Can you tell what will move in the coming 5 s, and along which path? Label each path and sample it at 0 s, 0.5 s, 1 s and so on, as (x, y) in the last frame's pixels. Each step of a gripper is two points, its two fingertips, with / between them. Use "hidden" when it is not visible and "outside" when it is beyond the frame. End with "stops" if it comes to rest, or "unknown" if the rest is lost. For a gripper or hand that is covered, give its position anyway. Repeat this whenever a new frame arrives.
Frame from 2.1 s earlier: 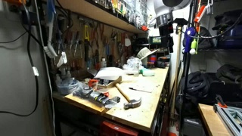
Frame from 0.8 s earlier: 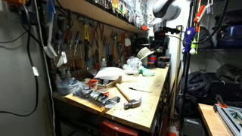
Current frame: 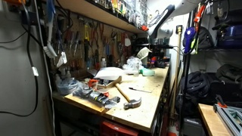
gripper: (159, 63)/(151, 63) (158, 64)/(150, 64) (155, 66)/(147, 67) (150, 68)/(143, 69) (148, 69)/(141, 70) (147, 70)/(140, 70) (148, 71)/(141, 72) (150, 72)/(143, 72) (151, 69)/(143, 69) stops

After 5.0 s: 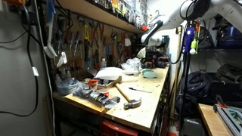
green spray bottle: (149, 73) (149, 73) (149, 73) (150, 75) (152, 76) (154, 77) stops
gripper: (152, 68)/(144, 68) (151, 71)/(143, 71) (151, 72)/(142, 72) (153, 74)/(144, 75) (155, 76)/(146, 77) (156, 78)/(147, 78) (158, 76)/(148, 77) (157, 75)/(148, 75) stops

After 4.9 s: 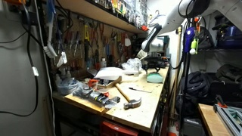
green spray bottle: (154, 77) (154, 77) (154, 75) (153, 72) (153, 69) (154, 68) (154, 66) (155, 65) (153, 65) (149, 61) (147, 62)
gripper: (157, 75)/(147, 75) (154, 75)/(148, 75) (153, 75)/(149, 75) (154, 69)/(150, 69) (154, 62)/(151, 62) (154, 58)/(151, 58) (155, 55)/(152, 55) (156, 54)/(152, 54) (154, 53)/(151, 53) (150, 49)/(148, 50) (149, 50)/(147, 50)

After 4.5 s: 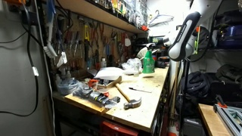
green spray bottle: (149, 61) (147, 62) (146, 63) (145, 63) (142, 62) (139, 64) stops
gripper: (150, 49)/(147, 49) (149, 50)/(147, 50) (147, 54)/(144, 54) (144, 51)/(142, 51) (141, 49)/(138, 50) (138, 52)/(136, 53) (137, 53)/(135, 54) (137, 53)/(135, 54) (137, 53)/(135, 54) (139, 54)/(135, 55) (139, 55)/(135, 56)

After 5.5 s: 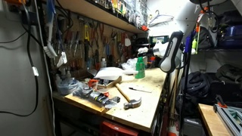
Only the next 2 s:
gripper: (140, 56)/(136, 57) (143, 58)/(137, 60) (147, 61)/(142, 63) (155, 58)/(151, 60) (157, 64)/(154, 67)

